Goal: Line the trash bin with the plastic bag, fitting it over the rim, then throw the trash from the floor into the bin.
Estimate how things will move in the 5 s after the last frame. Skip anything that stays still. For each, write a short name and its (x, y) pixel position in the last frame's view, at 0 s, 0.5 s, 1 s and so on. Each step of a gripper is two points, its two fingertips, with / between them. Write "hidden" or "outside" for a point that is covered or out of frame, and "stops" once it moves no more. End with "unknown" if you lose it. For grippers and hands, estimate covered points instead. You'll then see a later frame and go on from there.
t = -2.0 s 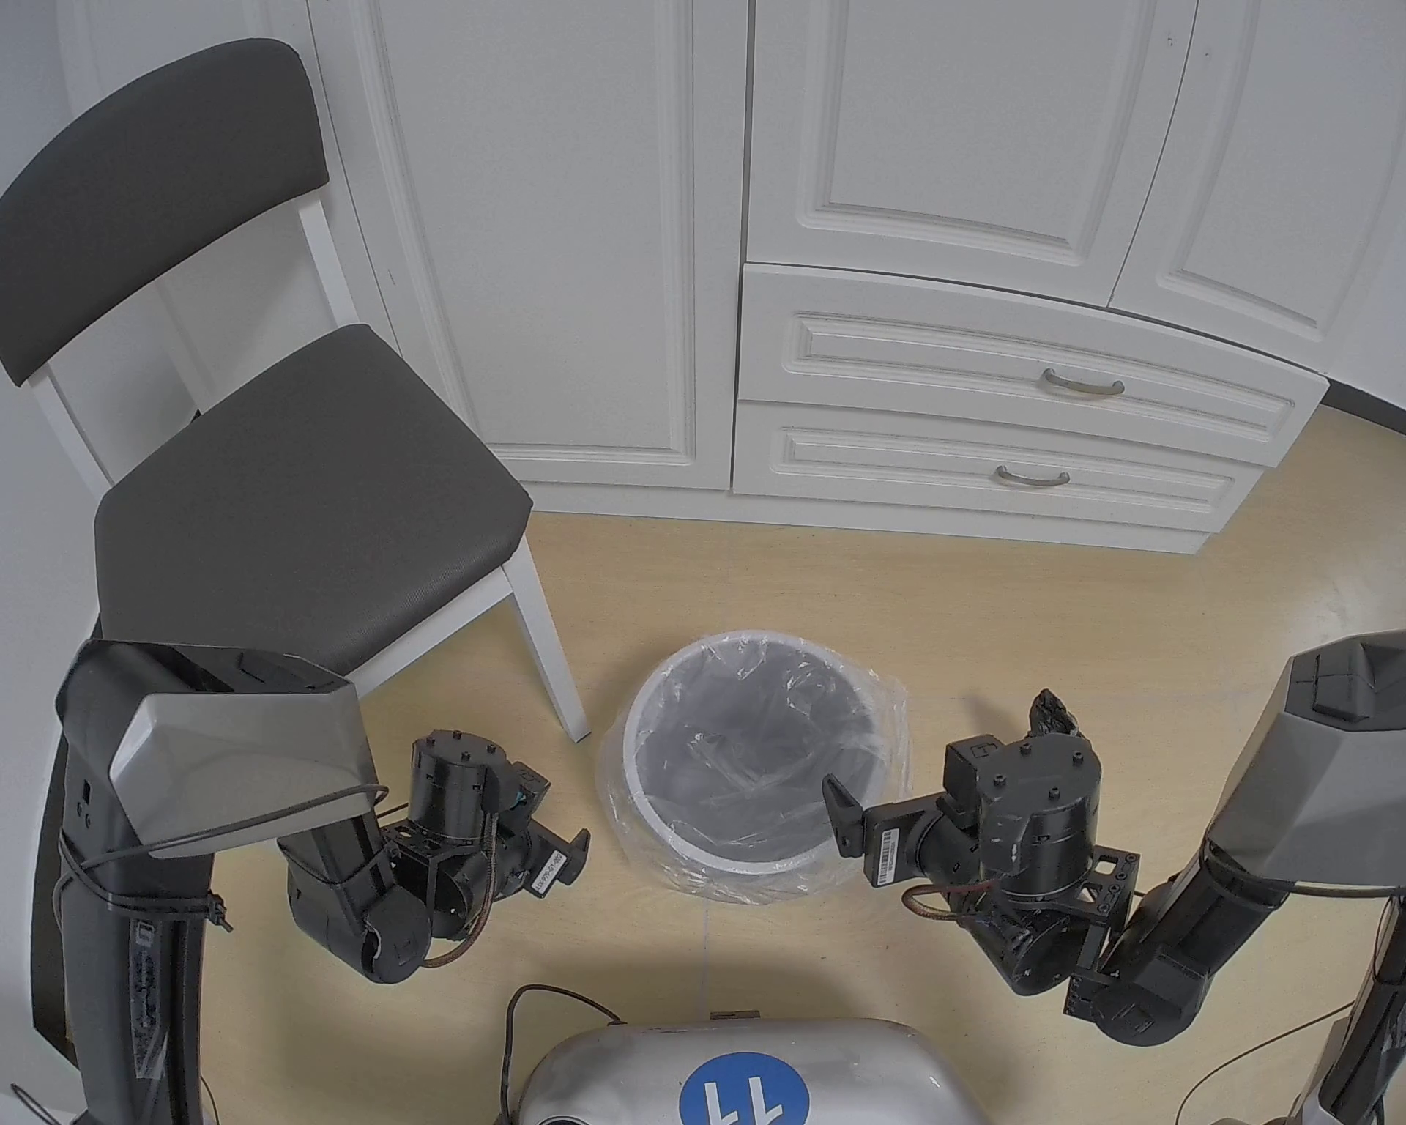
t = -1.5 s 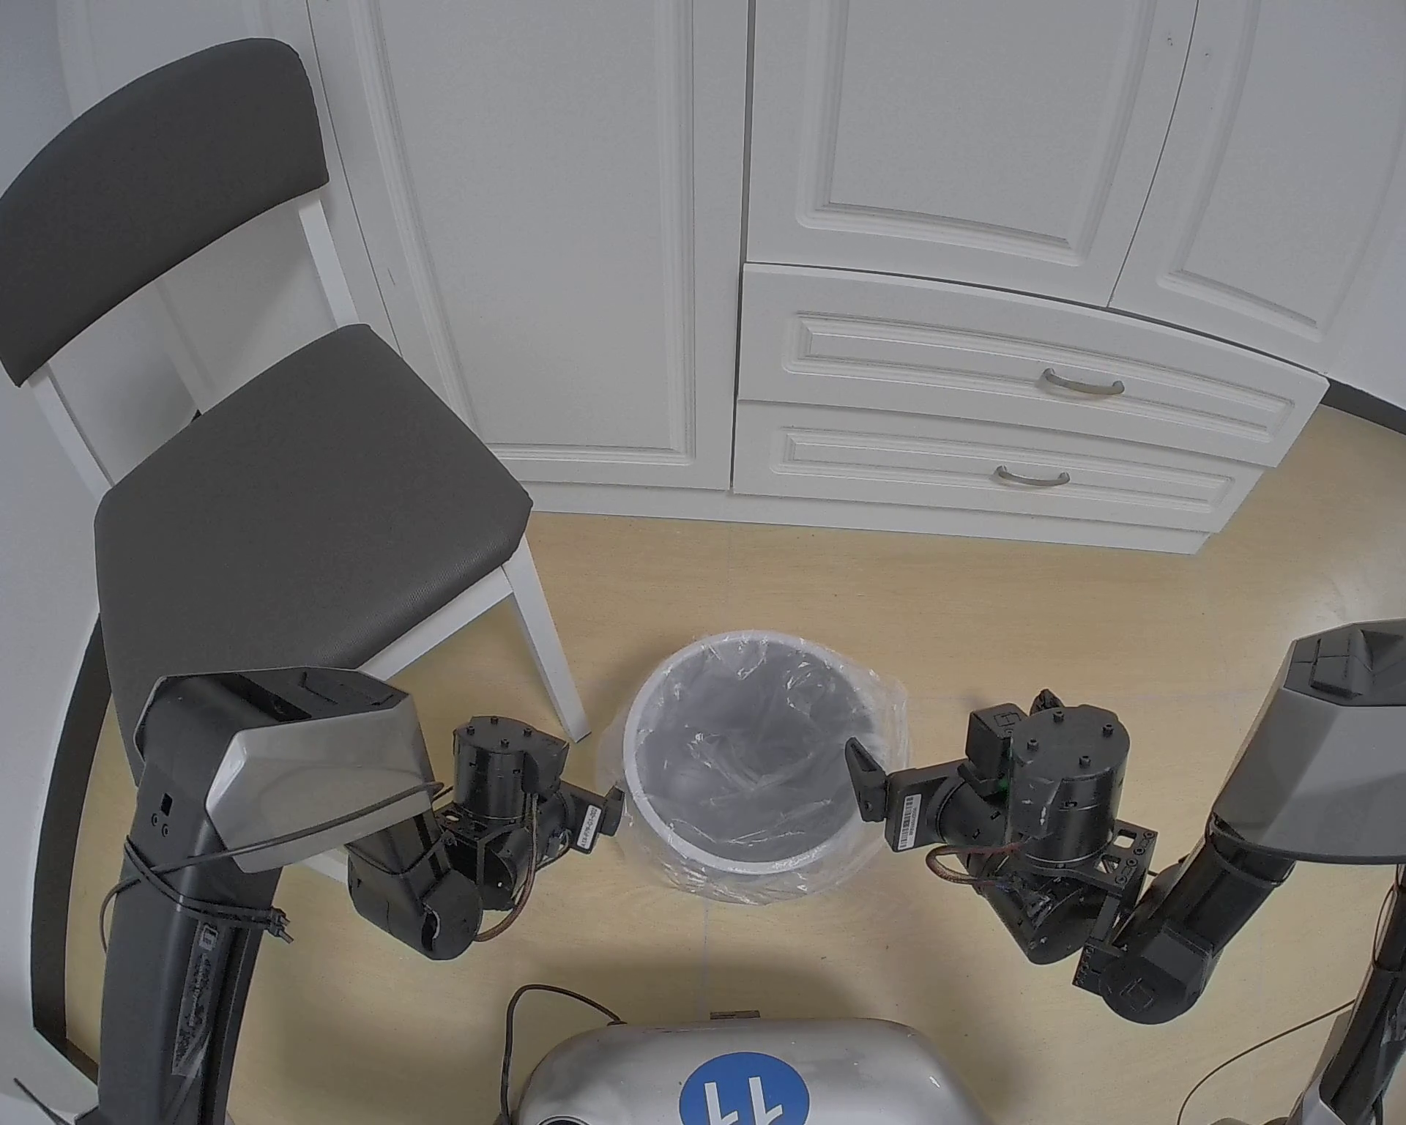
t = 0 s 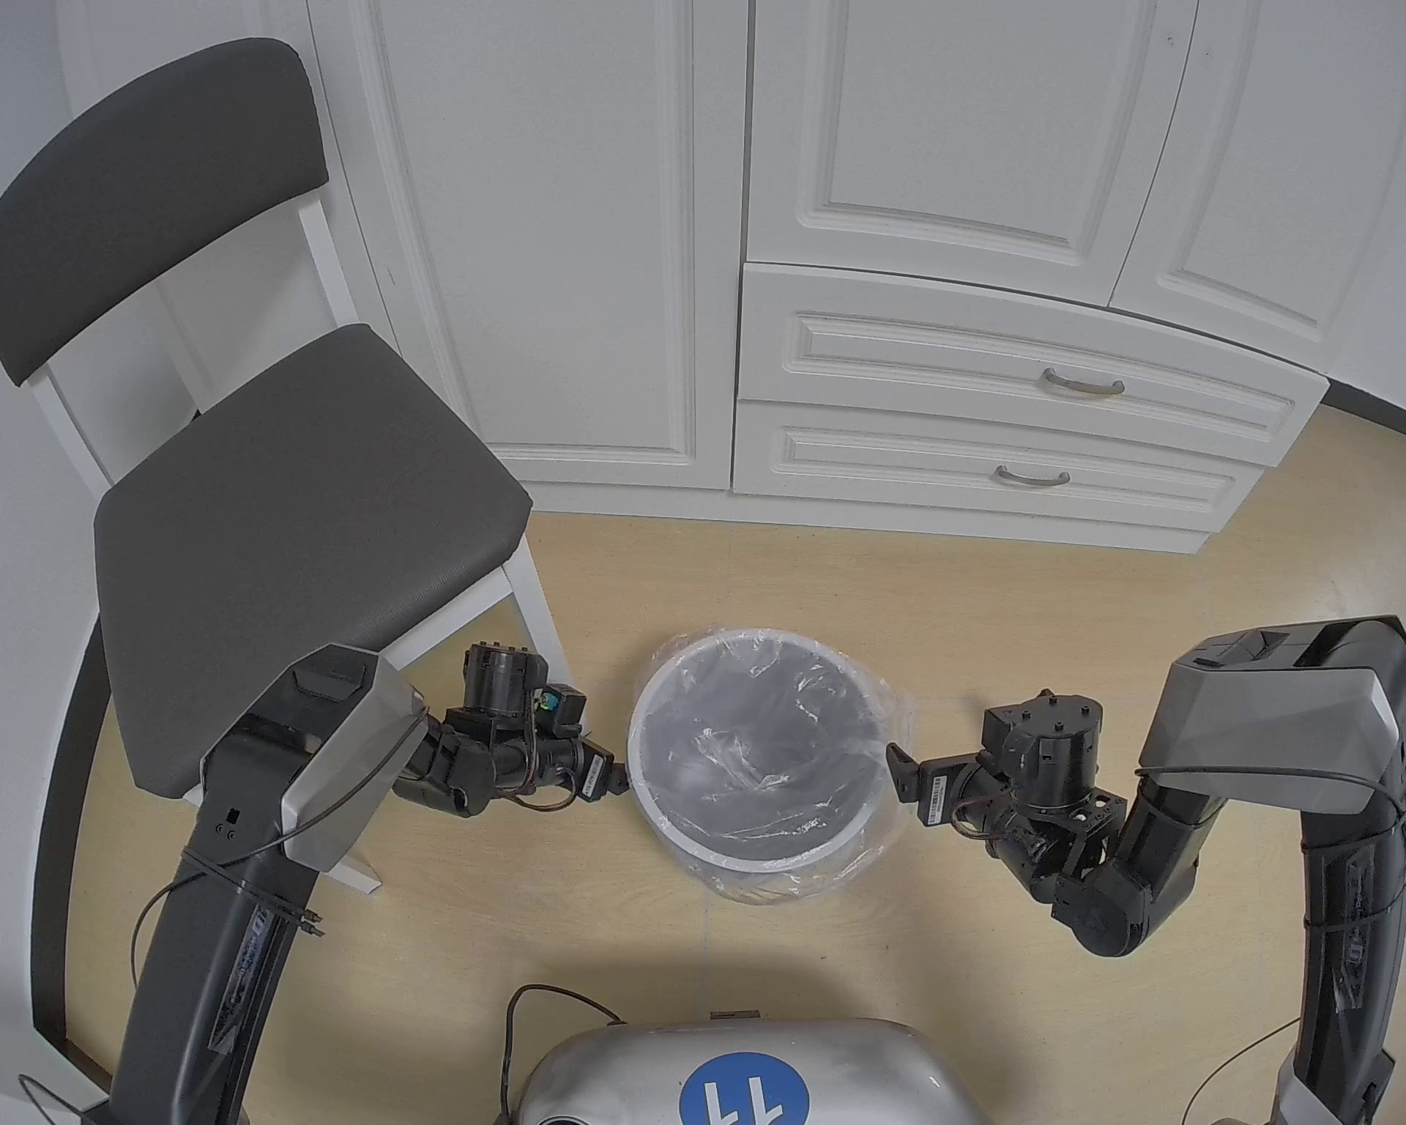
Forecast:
robot's left gripper: (582, 728)/(648, 767) (566, 749)/(629, 797) (509, 749)/(578, 803) (487, 741)/(563, 812) (487, 742)/(586, 823) (344, 593)/(480, 668) (127, 508)/(258, 546) (44, 496)/(164, 508) outside/(106, 482) outside/(91, 481) outside/(101, 514)
robot's right gripper: (895, 748)/(993, 733) (900, 761)/(995, 747) (908, 761)/(1007, 741) (979, 756)/(1082, 704) (1049, 744)/(1154, 676) (1088, 700)/(1194, 633) (1182, 685)/(1281, 609) (1224, 648)/(1307, 618) (1120, 695)/(1204, 688) (1056, 756)/(1132, 754) (1017, 746)/(1089, 755)

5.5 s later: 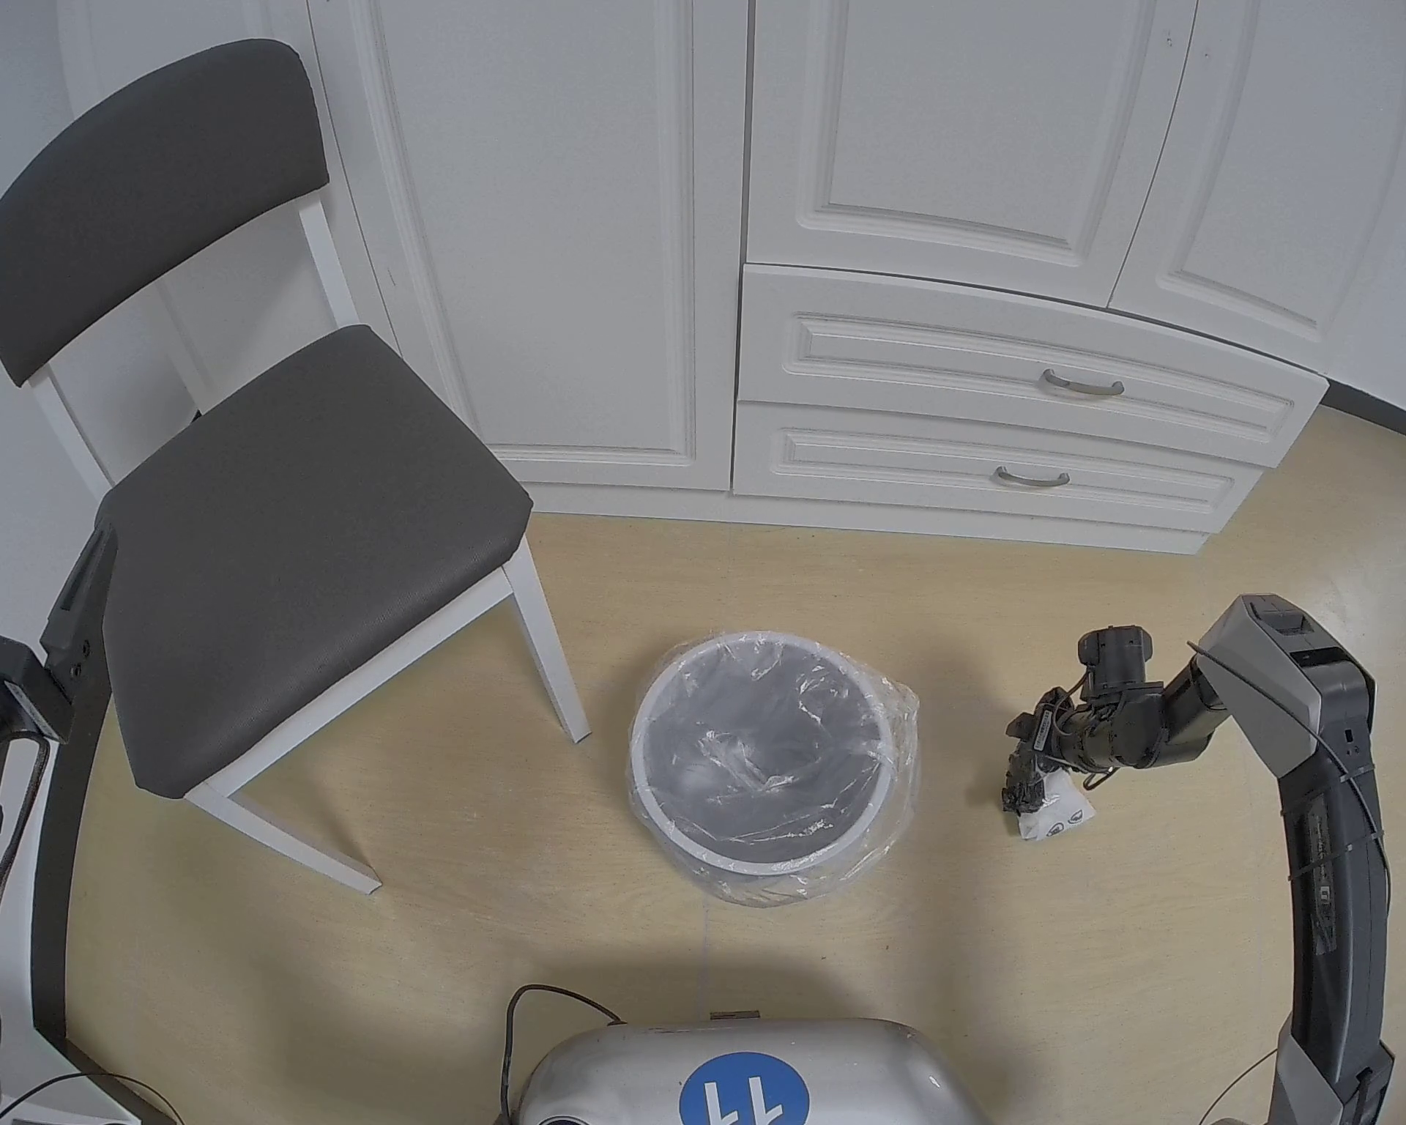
crumpled black wrapper with white label: (1050, 769) (1050, 777) (1051, 781) (1063, 787) (1070, 790) (1075, 777) (1073, 725) (1060, 648) (1024, 589) (940, 598) (844, 670)
robot's left gripper: outside/(104, 525) outside/(103, 525) outside/(99, 526) outside/(94, 525) outside/(94, 526) outside/(96, 528) outside/(94, 523) outside/(91, 518) outside/(75, 500) outside/(51, 459) outside/(42, 466)
robot's right gripper: (1015, 732)/(1082, 754) (1015, 753)/(1080, 779) (1016, 762)/(1082, 789) (1030, 773)/(1096, 797) (1059, 787)/(1066, 790) (1070, 779)/(1076, 781) (1059, 725)/(1066, 728) (1047, 656)/(1054, 658) (1001, 590)/(1009, 590) (921, 575)/(930, 574) (790, 697)/(800, 695)

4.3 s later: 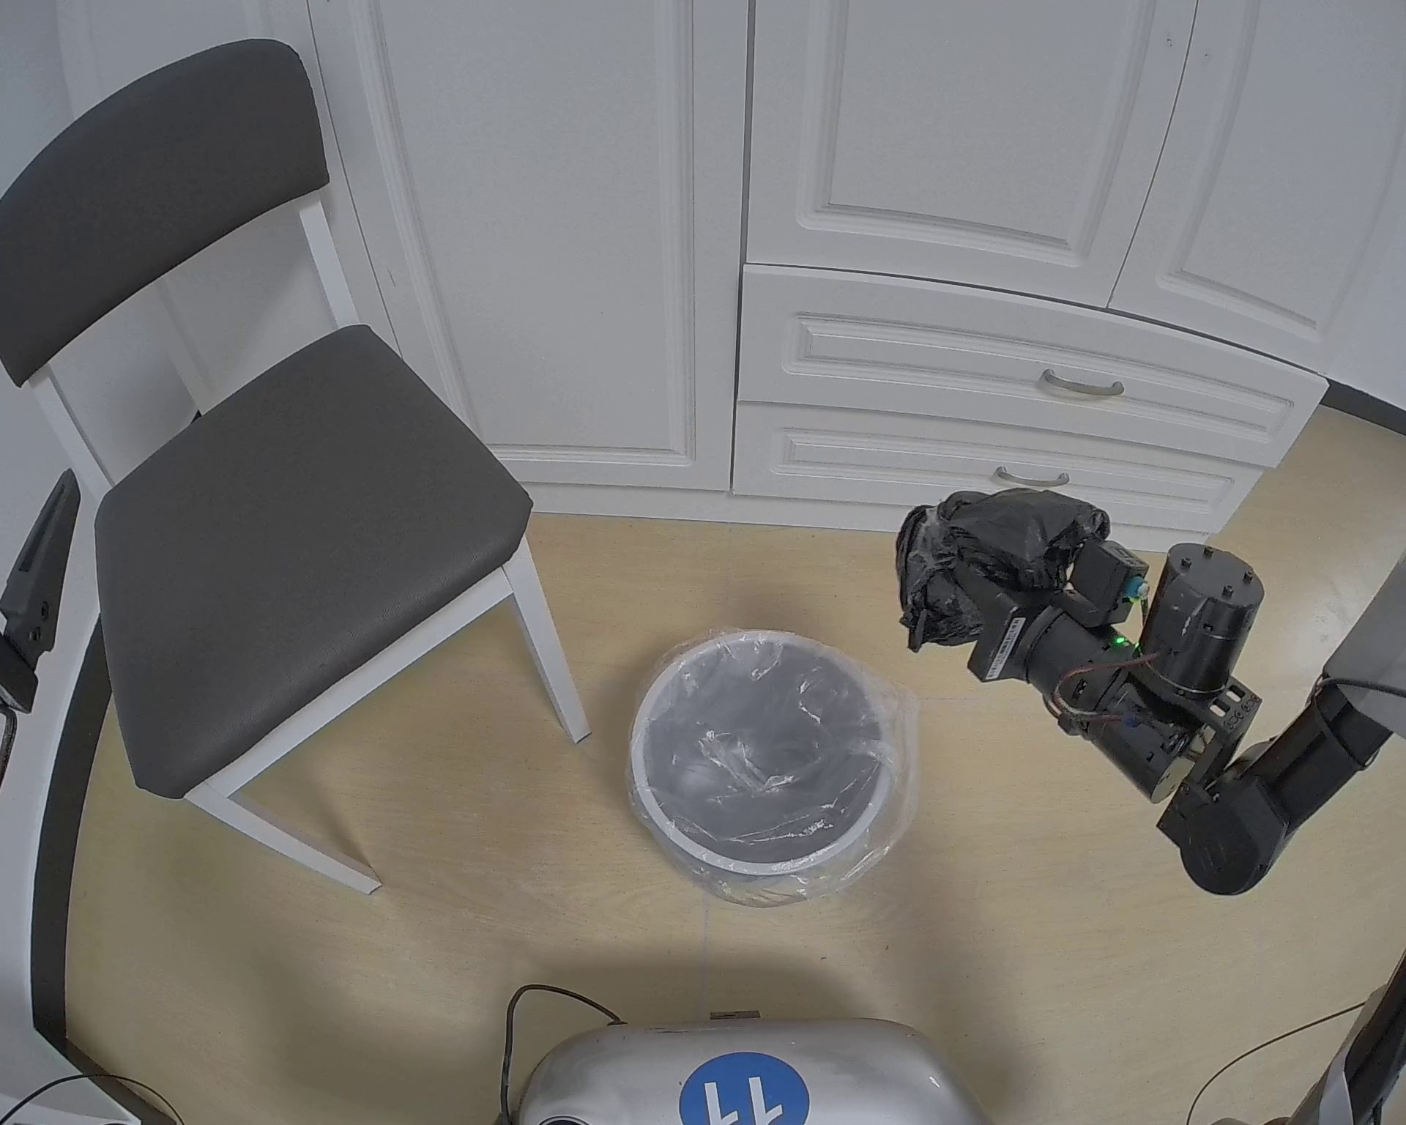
crumpled black wrapper with white label: (989, 569) (868, 642) (809, 713) (778, 757) (789, 760) (786, 770) (774, 771) (785, 754) (790, 753) (777, 758) (759, 763)
robot's left gripper: outside/(66, 479) outside/(52, 472) outside/(37, 492) outside/(28, 505) outside/(31, 505) stops
robot's right gripper: (961, 566)/(970, 566) (836, 641)/(846, 639) (753, 736)/(762, 735) (744, 751)/(752, 751) (763, 755)/(771, 756) (761, 772)/(768, 772) (745, 771)/(753, 770) (763, 748)/(771, 747) (773, 743)/(781, 743) (729, 743)/(818, 739) (733, 728)/(826, 723)

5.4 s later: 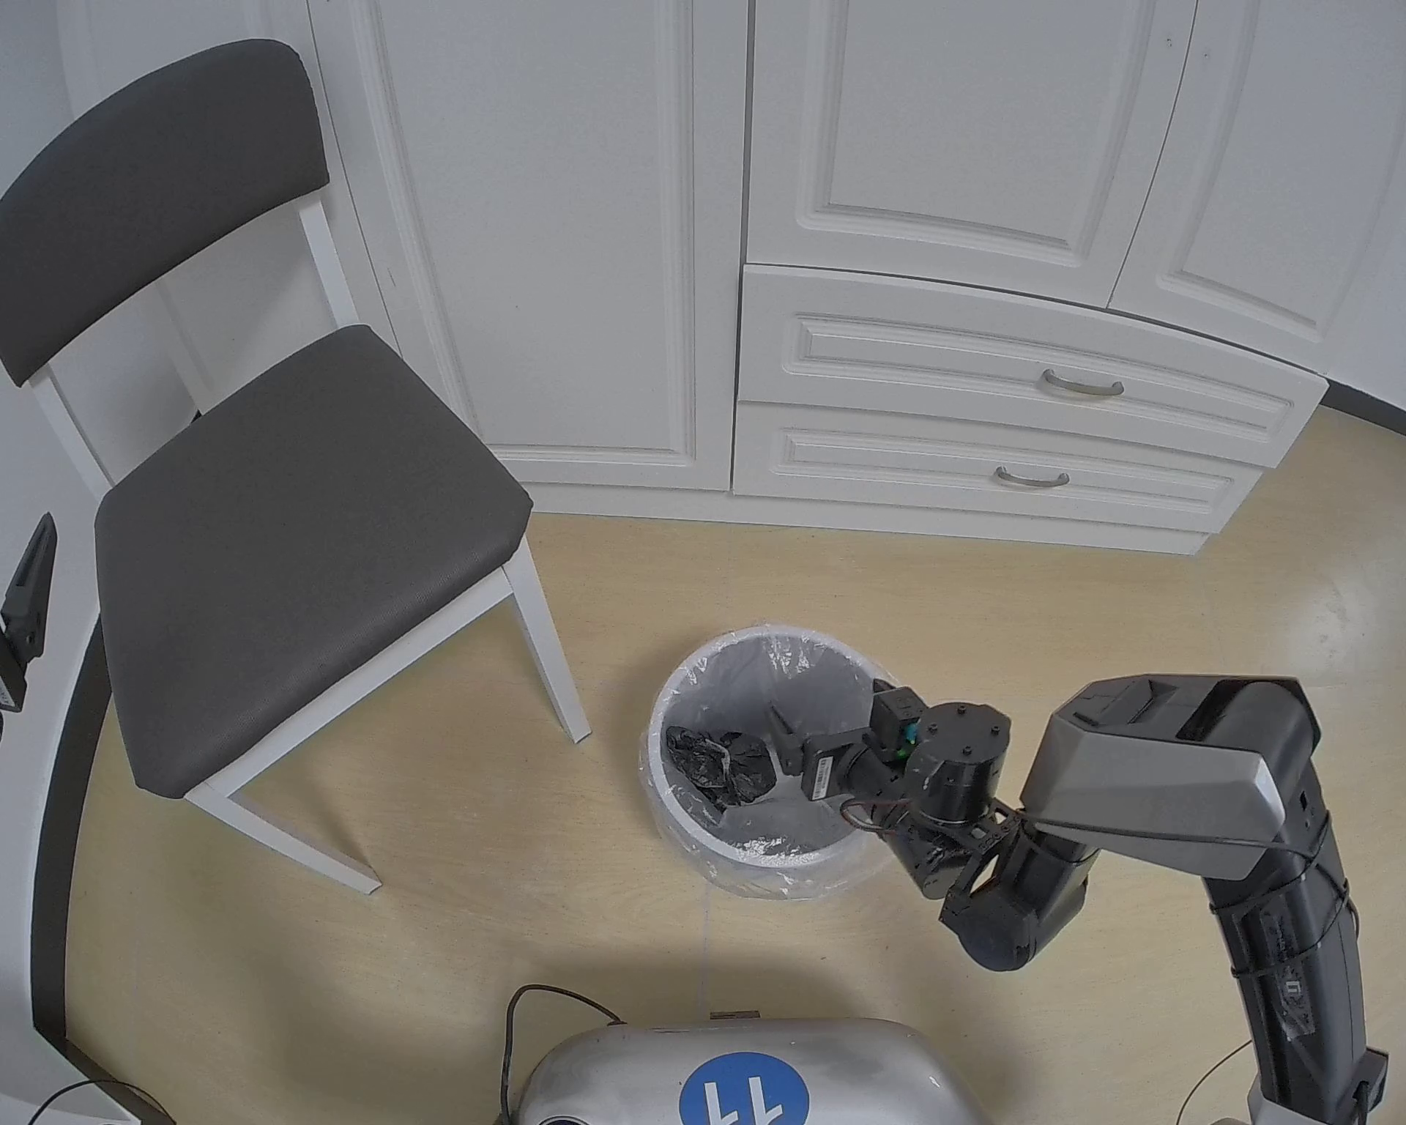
robot's left gripper: outside/(45, 522) outside/(73, 575) outside/(105, 633) (16, 619)/(135, 664) (18, 530)/(124, 537) outside/(35, 426) outside outside outside stops
robot's right gripper: (774, 705)/(875, 684) (867, 701)/(970, 663) (957, 643)/(1061, 608) (1017, 694)/(1107, 699) (1083, 686)/(1172, 688) (1147, 705)/(1238, 691) (1305, 644)/(1383, 652) outside outside stops

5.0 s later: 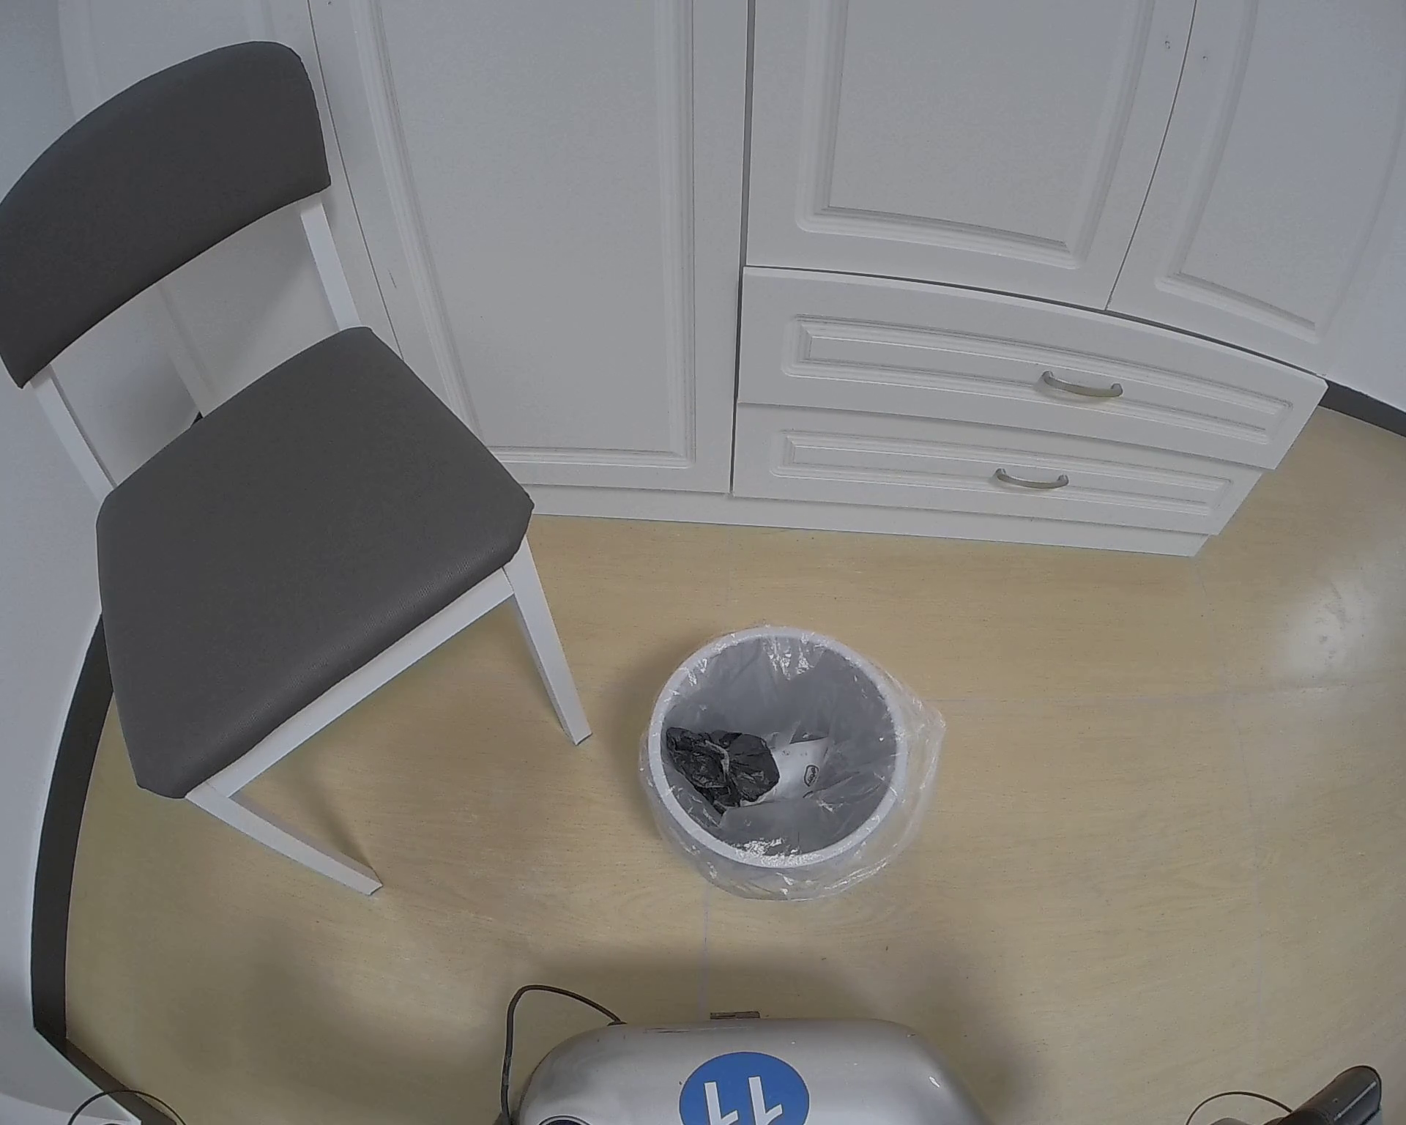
robot's left gripper: outside outside outside outside (28, 919)/(123, 960) (63, 942)/(167, 998) stops
robot's right gripper: outside outside outside outside outside outside outside (1337, 927)/outside (1333, 932)/outside (1314, 954)/(1388, 894) (1303, 965)/(1385, 895)

